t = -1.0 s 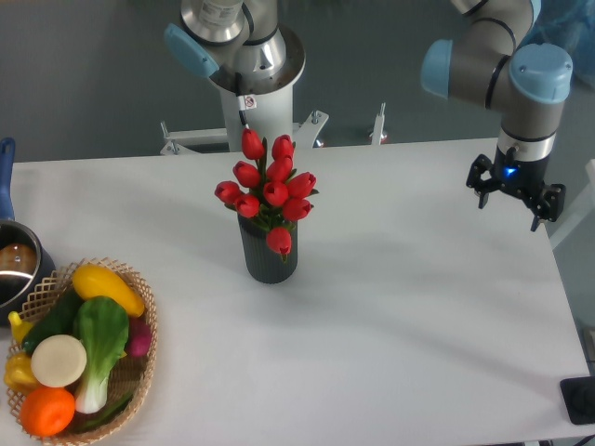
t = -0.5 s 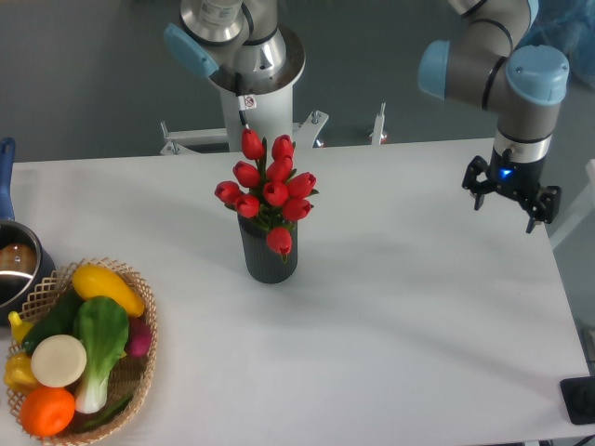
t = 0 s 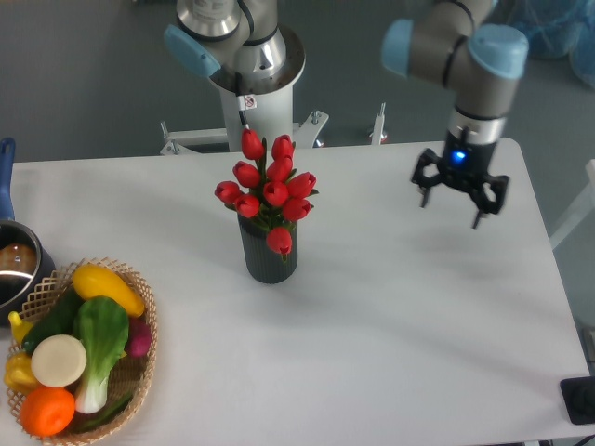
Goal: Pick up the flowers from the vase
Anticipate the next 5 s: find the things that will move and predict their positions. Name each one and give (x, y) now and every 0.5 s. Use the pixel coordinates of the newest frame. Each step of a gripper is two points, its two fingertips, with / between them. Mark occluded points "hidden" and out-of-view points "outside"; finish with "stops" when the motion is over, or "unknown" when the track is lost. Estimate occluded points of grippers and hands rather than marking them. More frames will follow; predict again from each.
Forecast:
red tulip bouquet: (268, 194) (268, 194) (268, 194) (266, 194) (262, 190) (262, 190) (267, 197) (274, 194) (282, 185) (297, 169) (332, 144)
dark gray ribbed vase: (269, 239) (269, 239) (269, 239) (269, 239) (269, 239) (269, 239) (272, 239) (275, 243) (279, 251) (282, 256) (282, 256)
gripper: (474, 225)/(427, 206) (407, 202)/(359, 185) (353, 202)/(305, 181) (335, 205)/(287, 181) (311, 209)/(266, 182) (305, 210)/(262, 184) (279, 212)/(277, 211) (285, 208)/(285, 208) (288, 197)/(288, 197) (302, 184)/(302, 184) (321, 167)/(321, 167)

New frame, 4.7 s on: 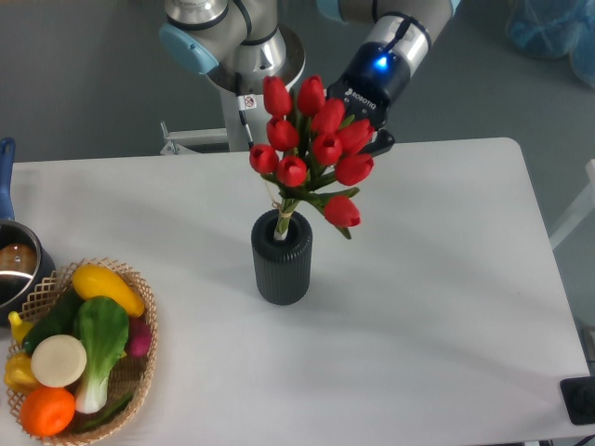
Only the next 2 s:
red tulip bouquet: (310, 156) (349, 135) (398, 126) (472, 153) (514, 166)
gripper: (310, 176)/(310, 176) (331, 159)/(331, 159) (387, 142)/(387, 142) (471, 171)/(469, 171) (526, 180)/(522, 179)

